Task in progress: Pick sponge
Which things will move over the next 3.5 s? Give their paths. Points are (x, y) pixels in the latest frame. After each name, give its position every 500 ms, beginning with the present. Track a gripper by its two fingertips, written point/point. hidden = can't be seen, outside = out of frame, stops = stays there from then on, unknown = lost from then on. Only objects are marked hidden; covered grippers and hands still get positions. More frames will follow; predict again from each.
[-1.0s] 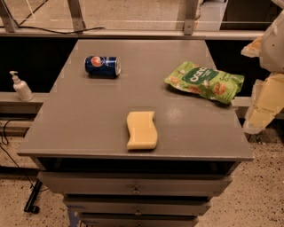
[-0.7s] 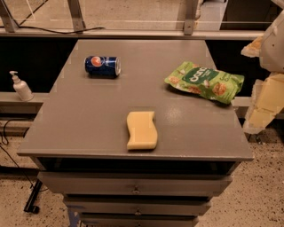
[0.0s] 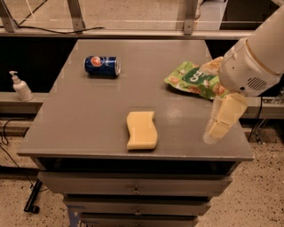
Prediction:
yellow sponge: (142, 130) (142, 130) (142, 130) (142, 130) (142, 130) (144, 127) (146, 104) (148, 85)
robot gripper: (201, 69)/(208, 140) (167, 82)/(175, 147) (150, 89)/(156, 151) (141, 97)/(146, 153) (139, 109)/(141, 148) (140, 110)/(142, 139) (142, 92)/(145, 108) (142, 76)/(146, 83)

